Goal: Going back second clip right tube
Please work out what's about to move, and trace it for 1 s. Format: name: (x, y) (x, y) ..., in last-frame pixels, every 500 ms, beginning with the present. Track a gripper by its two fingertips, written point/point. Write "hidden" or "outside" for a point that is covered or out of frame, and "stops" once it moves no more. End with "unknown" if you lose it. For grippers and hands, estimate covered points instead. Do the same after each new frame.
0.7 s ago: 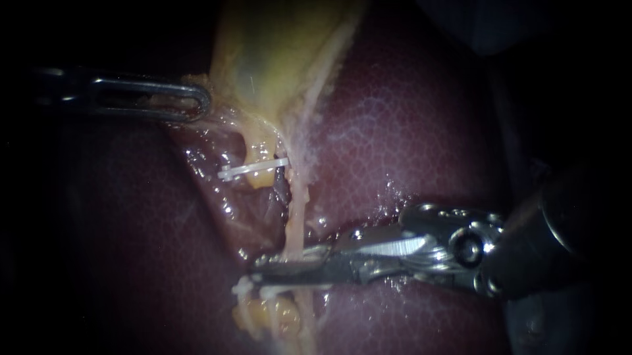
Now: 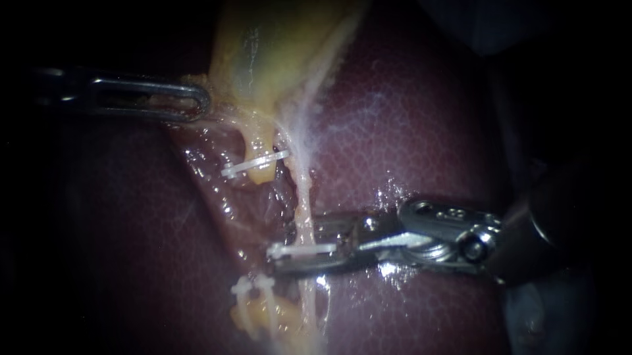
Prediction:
left gripper: (210, 99)/(206, 107) (207, 99)/(203, 107) (227, 108)/(222, 117)
right gripper: (271, 248)/(271, 266) (355, 187)/(355, 254) (376, 177)/(375, 245)

